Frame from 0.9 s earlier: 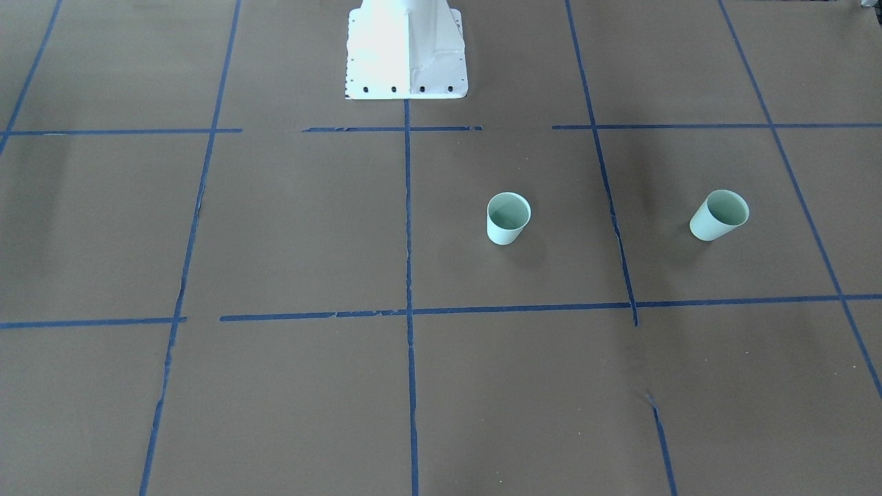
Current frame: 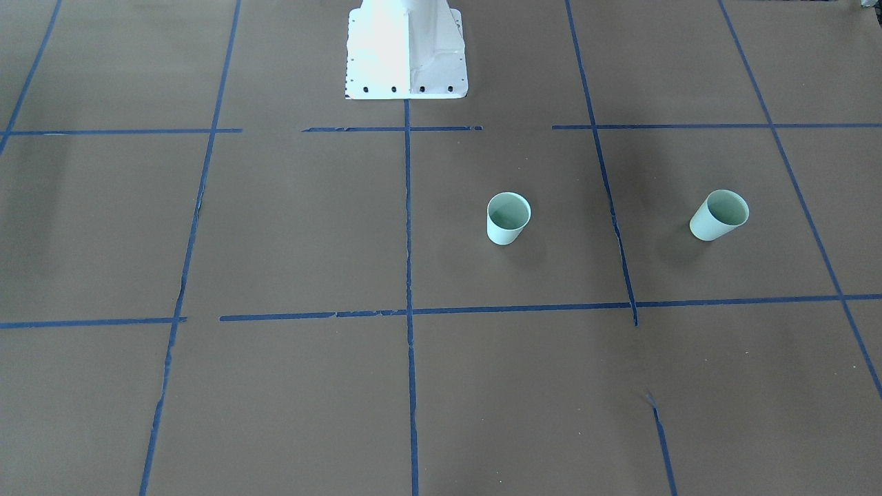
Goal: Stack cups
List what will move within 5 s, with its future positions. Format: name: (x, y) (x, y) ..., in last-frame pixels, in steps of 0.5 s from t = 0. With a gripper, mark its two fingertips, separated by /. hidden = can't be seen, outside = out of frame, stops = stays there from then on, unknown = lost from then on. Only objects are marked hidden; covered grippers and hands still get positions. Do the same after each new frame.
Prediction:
mint green cup: (718, 215) (718, 215) (718, 215) (718, 214) (718, 210) (718, 207) (723, 191) (683, 180) (598, 181) (540, 185) (528, 192)
robot's left gripper: outside outside/(876, 200) (816, 207)/(773, 212) (773, 205)/(732, 209) (755, 212)/(716, 215) (732, 215)/(729, 215) (755, 188)/(753, 189) (679, 173)/(678, 174) (574, 171)/(572, 172) (547, 193)/(546, 194) (533, 194)/(532, 195)

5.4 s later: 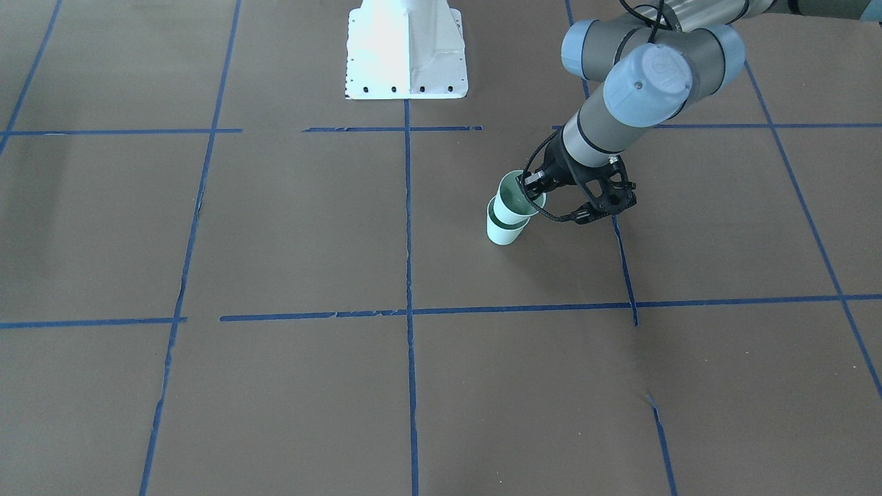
mint green cup: (518, 198) (515, 204) (511, 210) stops
robot's left gripper: (531, 196)/(530, 197) (551, 192)/(519, 200) (658, 201)/(609, 209) (837, 212)/(776, 209) outside outside outside outside stops

